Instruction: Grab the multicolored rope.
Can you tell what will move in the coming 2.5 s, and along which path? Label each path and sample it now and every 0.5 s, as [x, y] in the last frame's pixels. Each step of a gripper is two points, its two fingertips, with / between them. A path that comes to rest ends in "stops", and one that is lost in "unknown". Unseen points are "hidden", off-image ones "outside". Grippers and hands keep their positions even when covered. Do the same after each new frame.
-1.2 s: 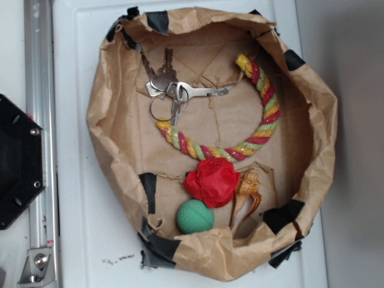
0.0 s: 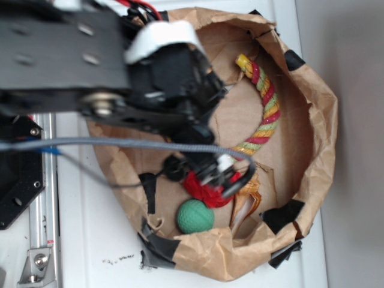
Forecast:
multicolored rope: [252, 139] [252, 139] [252, 139] [247, 141] [224, 149] [217, 127]
red crumpled paper: [212, 182] [212, 182] [212, 182] [209, 183] [194, 184] [167, 189]
green ball: [195, 217] [195, 217] [195, 217] [193, 219] [184, 227] [200, 230]
brown spiral seashell: [246, 199] [246, 199] [246, 199] [244, 200] [234, 206] [232, 206]
black robot gripper: [183, 111]/[203, 147] [239, 114]/[262, 145] [244, 120]/[269, 150] [237, 124]/[261, 153] [215, 132]/[235, 163] [212, 110]/[234, 145]

